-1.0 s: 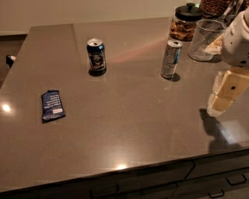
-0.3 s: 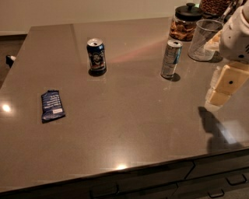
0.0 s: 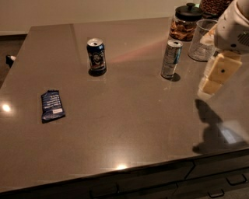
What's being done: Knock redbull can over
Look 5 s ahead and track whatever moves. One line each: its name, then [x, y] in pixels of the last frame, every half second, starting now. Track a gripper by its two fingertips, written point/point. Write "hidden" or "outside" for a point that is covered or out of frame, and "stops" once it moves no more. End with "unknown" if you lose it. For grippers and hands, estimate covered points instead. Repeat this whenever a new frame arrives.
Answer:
slim silver and blue Red Bull can: [171, 59] [171, 59] [171, 59] [171, 59] [171, 59] [171, 60] [170, 60] [171, 61] [170, 66] [168, 68] [167, 71]
robot gripper with tan fingers: [203, 96]/[201, 41] [191, 77]/[198, 32] [182, 66]/[194, 29] [176, 64]/[189, 32] [169, 63]/[182, 37] [168, 60]/[177, 43] [166, 58]/[173, 49] [165, 60]/[170, 50] [161, 65]/[165, 55] [158, 70]/[161, 59] [155, 74]/[158, 63]

